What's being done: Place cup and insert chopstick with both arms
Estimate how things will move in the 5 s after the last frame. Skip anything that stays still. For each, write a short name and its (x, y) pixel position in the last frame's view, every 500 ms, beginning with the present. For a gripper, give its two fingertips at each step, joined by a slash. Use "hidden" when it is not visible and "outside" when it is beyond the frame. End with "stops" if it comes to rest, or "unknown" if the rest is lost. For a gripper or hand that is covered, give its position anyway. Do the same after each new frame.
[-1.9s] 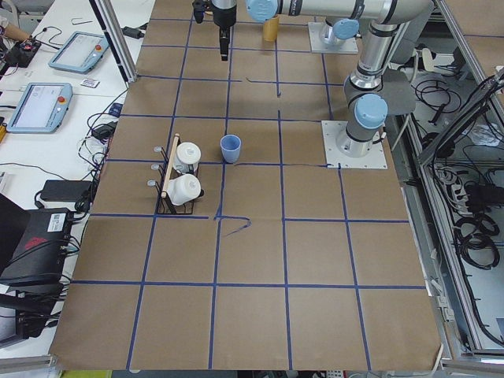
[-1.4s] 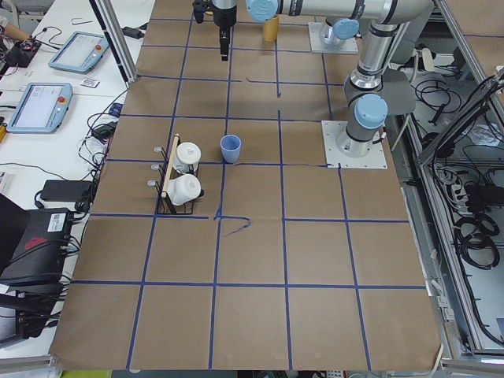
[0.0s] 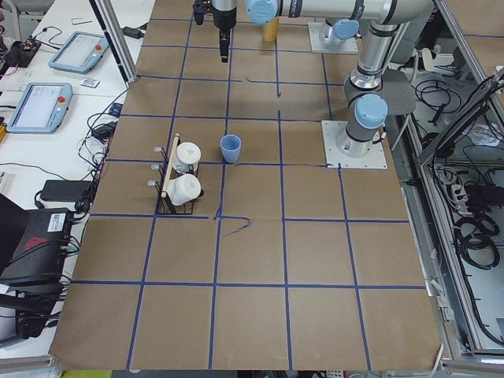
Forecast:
light blue cup: (231, 148) (231, 148) (231, 148) (231, 148) (230, 148) (224, 144) (208, 131) (208, 108) (208, 85) (209, 67) (208, 68)
robot's left gripper: (225, 63)/(226, 47) (223, 81)/(223, 64) (217, 114)/(218, 98) (218, 139)/(219, 123) (230, 146)/(231, 131) (225, 141)/(225, 139) (209, 126)/(209, 125) (203, 91)/(203, 90) (202, 67)/(201, 67) (205, 63)/(204, 62) (205, 68)/(201, 63)
robot's right gripper: outside outside outside outside (251, 2)/outside (252, 1)/outside outside (254, 2)/outside (262, 9)/outside (263, 11)/(259, 6) (262, 10)/(260, 8)

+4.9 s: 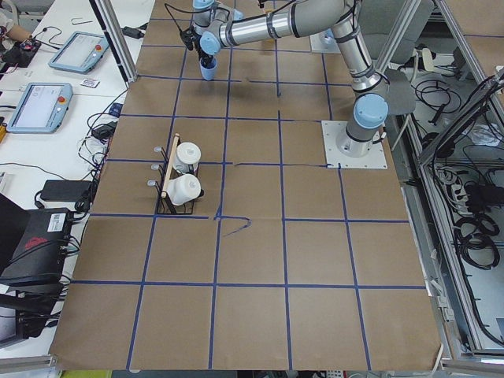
pink chopstick: hidden hidden hidden hidden hidden hidden hidden (207, 27) (205, 37) (203, 47) (199, 56)
robot's left gripper: (205, 67)/(202, 63) (203, 66)/(195, 53) (190, 57)/(186, 42) (189, 50)/(190, 34) (215, 54)/(216, 39) (229, 66)/(230, 50) (220, 65)/(221, 48) stops
robot's right gripper: (262, 10)/(260, 8) (261, 10)/(260, 8) (259, 5)/(259, 4) outside outside outside outside (201, 10)/(200, 9) (201, 20)/(200, 19) (202, 23)/(201, 22) (200, 25)/(197, 19)

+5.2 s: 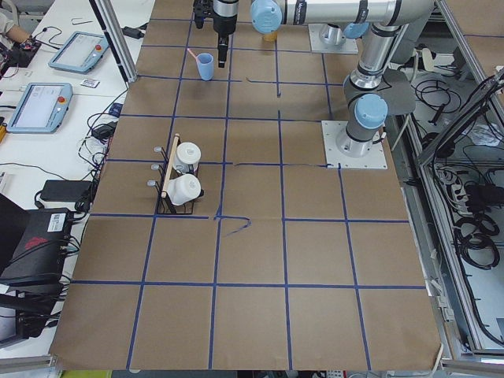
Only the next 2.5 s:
robot's right gripper: (201, 21)/(196, 12) (219, 1)/outside outside outside stops

